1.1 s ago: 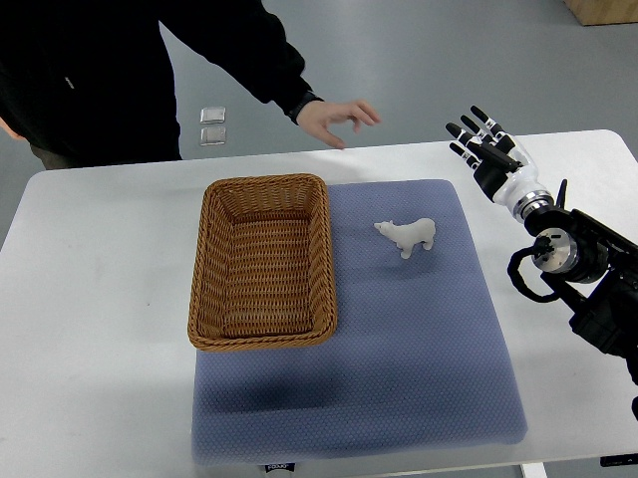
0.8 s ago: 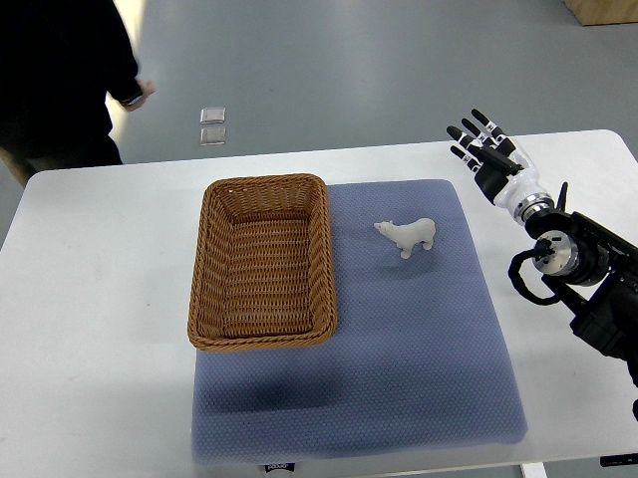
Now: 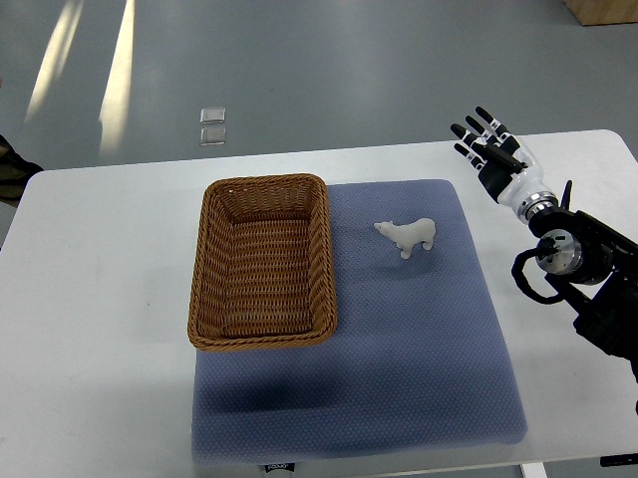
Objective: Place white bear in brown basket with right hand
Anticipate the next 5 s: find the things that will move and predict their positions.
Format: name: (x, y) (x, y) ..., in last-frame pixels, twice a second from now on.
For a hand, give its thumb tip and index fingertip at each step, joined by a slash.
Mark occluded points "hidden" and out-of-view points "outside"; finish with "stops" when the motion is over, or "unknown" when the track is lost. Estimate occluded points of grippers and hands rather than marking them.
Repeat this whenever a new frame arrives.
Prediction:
white toy bear: (407, 236) (407, 236) (407, 236) (407, 236) (407, 236) (407, 236) (406, 235) (403, 215) (357, 187) (268, 191) (251, 227)
right robot hand: (454, 127)/(477, 109) (447, 128)/(470, 104) (441, 138)/(458, 106) (431, 183)/(431, 139) (421, 228)/(405, 172) (413, 254)/(388, 201) (412, 251)/(390, 215) (408, 230)/(393, 201) (362, 202)/(346, 173) (279, 206)/(254, 177) (290, 186)/(267, 146)

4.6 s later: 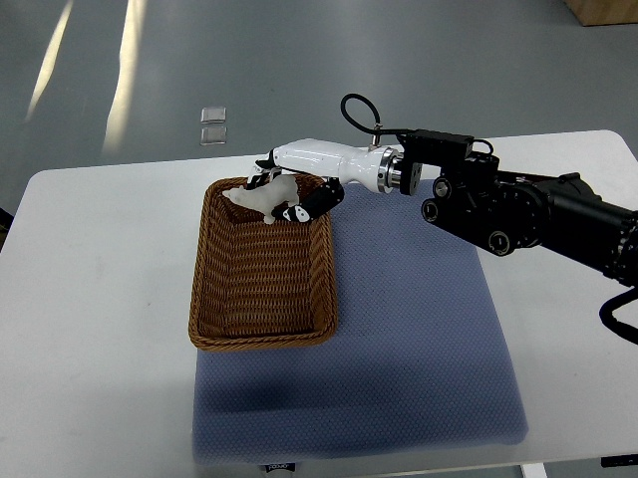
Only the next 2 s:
white toy bear: (263, 197) (249, 233) (240, 255) stops
right robot hand: (275, 213)/(249, 184) (293, 181)/(271, 138) (341, 145)/(335, 97) (428, 111)/(455, 75) (453, 116)/(483, 94)

